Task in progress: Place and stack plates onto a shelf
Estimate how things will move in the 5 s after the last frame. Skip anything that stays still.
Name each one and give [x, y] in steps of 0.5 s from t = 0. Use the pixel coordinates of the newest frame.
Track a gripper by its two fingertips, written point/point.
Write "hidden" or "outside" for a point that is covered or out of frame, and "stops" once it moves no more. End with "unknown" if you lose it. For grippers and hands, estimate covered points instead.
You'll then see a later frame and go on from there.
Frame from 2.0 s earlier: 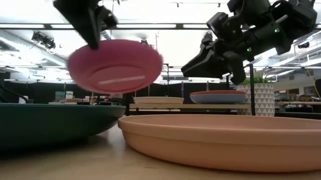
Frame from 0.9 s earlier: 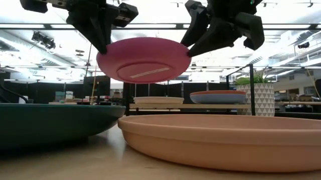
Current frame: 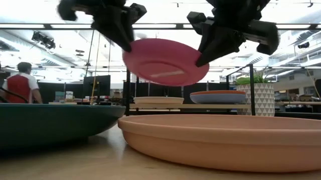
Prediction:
pink plate: [166, 62] [183, 73] [203, 80] [216, 88] [217, 90] [218, 93] stops
dark green plate: [45, 125] [45, 125] [45, 125] [45, 125] [45, 125] [45, 125] [52, 110] [59, 90] [99, 70] [131, 53] [139, 43]
terracotta plate: [231, 141] [231, 141] [231, 141] [231, 141] [231, 141] [231, 141] [234, 141] [237, 141] stops
robot's left gripper: [135, 51]/[131, 52] [131, 39]/[126, 44] [116, 50]/[112, 54] [102, 54]/[97, 56] [107, 57]/[102, 56] [91, 101]/[85, 98] [80, 116]/[76, 115] [80, 95]/[80, 95] [113, 80]/[113, 80] [128, 71]/[128, 70] [134, 66]/[134, 65]
robot's right gripper: [195, 65]/[194, 64] [204, 75]/[203, 74] [213, 81]/[213, 80] [218, 89]/[218, 88] [212, 80]/[211, 79] [201, 84]/[199, 82] [199, 85]/[198, 84] [198, 85]/[197, 83] [190, 61]/[185, 56] [184, 48]/[176, 41] [182, 49]/[178, 45]

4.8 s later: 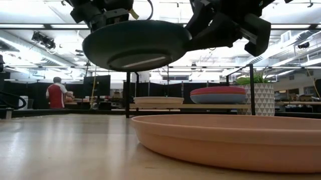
dark green plate: [137, 46] [143, 37] [155, 45] [174, 64] [194, 76] [211, 82] [217, 89] stops
robot's left gripper: [132, 67]/[132, 67] [139, 64]/[140, 59] [145, 49]/[146, 40] [137, 16]/[137, 7] [131, 16]/[131, 7] [126, 24]/[126, 16] [123, 32]/[122, 24] [118, 31]/[116, 23] [109, 48]/[104, 39] [12, 96]/outside outside
robot's right gripper: [183, 50]/[177, 44] [182, 48]/[179, 45] [185, 54]/[183, 51] [194, 66]/[193, 64] [203, 80]/[202, 78] [214, 84]/[214, 82] [213, 90]/[213, 89] [203, 79]/[202, 76] [202, 72]/[199, 71] [210, 86]/[207, 83] [199, 80]/[195, 75]

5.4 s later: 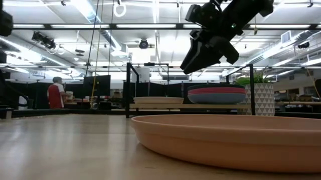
pale peach plate: hidden hidden [3, 89] [47, 65] [94, 53] [121, 50] [135, 49] [145, 50] [155, 52] [163, 64] [161, 72]
robot's left gripper: outside outside outside [61, 74]/[60, 74] [106, 73]/[106, 73] [119, 77]/[119, 76] [126, 72]/[126, 72] [141, 64]/[142, 60] [142, 38]/[143, 30] [126, 34]/[125, 28] [110, 42]/[108, 37]
robot's right gripper: [185, 73]/[182, 69] [182, 72]/[179, 69] [180, 70]/[177, 67] [184, 60]/[177, 54] [180, 46]/[173, 38] [177, 38]/[169, 29] [177, 46]/[170, 38] [175, 44]/[172, 41] [181, 55]/[178, 52] [179, 65]/[178, 63] [172, 68]/[172, 66]

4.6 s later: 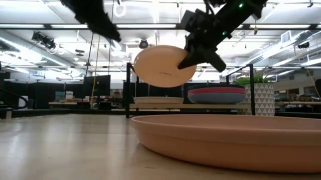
pale peach plate: [165, 66] [160, 74] [157, 85] [158, 91] [159, 96] [159, 96] [159, 96] [159, 96] [159, 96] [159, 96] hidden
terracotta plate: [239, 141] [239, 141] [239, 141] [239, 141] [239, 141] [239, 141] [239, 141] [239, 141] [239, 141] [232, 137] [200, 112]
robot's left gripper: [121, 40]/[120, 36] [108, 40]/[107, 35] [104, 35]/[102, 28] [100, 26]/[96, 17] [98, 30]/[94, 21] [98, 42]/[95, 35] [101, 60]/[98, 56] [127, 76]/[113, 77] [143, 106]/[123, 111] [147, 110]/[125, 119] [130, 130]/[122, 133]
robot's right gripper: [178, 68]/[177, 65] [172, 69]/[171, 67] [165, 87]/[164, 84] [168, 91]/[167, 87] [178, 79]/[176, 75] [186, 73]/[181, 72] [218, 92]/[212, 93] [231, 97]/[225, 97] [243, 96]/[238, 93] [239, 90]/[234, 88] [236, 89]/[231, 87]

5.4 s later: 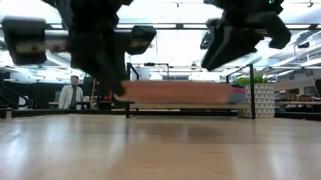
terracotta plate: [174, 93] [155, 97] [161, 88] [169, 79] [171, 76] [179, 72] [183, 74] [179, 69] [168, 68] [160, 74] [159, 82]
robot's left gripper: [125, 95]/[124, 95] [117, 95]/[116, 95] [134, 82]/[133, 82] [141, 77]/[140, 78] [149, 71]/[148, 71] [153, 63]/[152, 63] [151, 36]/[142, 32] [108, 67]/[96, 64] [84, 68]/[74, 66] [85, 62]/[77, 59] [88, 60]/[80, 58]
robot's right gripper: [210, 71]/[204, 68] [204, 59]/[197, 55] [213, 74]/[204, 70] [219, 79]/[210, 75] [220, 78]/[211, 75] [218, 78]/[215, 77] [218, 78]/[215, 77] [204, 75]/[202, 74] [183, 76]/[182, 75] [171, 75]/[171, 74] [167, 86]/[167, 86]

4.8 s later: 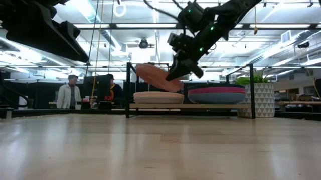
terracotta plate: [159, 78] [159, 89] [159, 93] stops
robot's left gripper: [87, 60]/[79, 58] [88, 60]/[80, 58] [88, 60]/[80, 57] [94, 58]/[88, 57] [116, 60]/[113, 63] [137, 49]/[132, 53] [142, 50]/[138, 53] [141, 50]/[138, 53] [129, 52]/[122, 55] [95, 65]/[81, 62] [104, 60]/[94, 54]
robot's right gripper: [167, 80]/[167, 79] [168, 88]/[167, 86] [168, 85]/[167, 82] [173, 78]/[170, 75] [224, 93]/[218, 91] [289, 92]/[279, 95] outside outside [270, 104]/[270, 104] [186, 64]/[186, 64] [169, 62]/[169, 62]

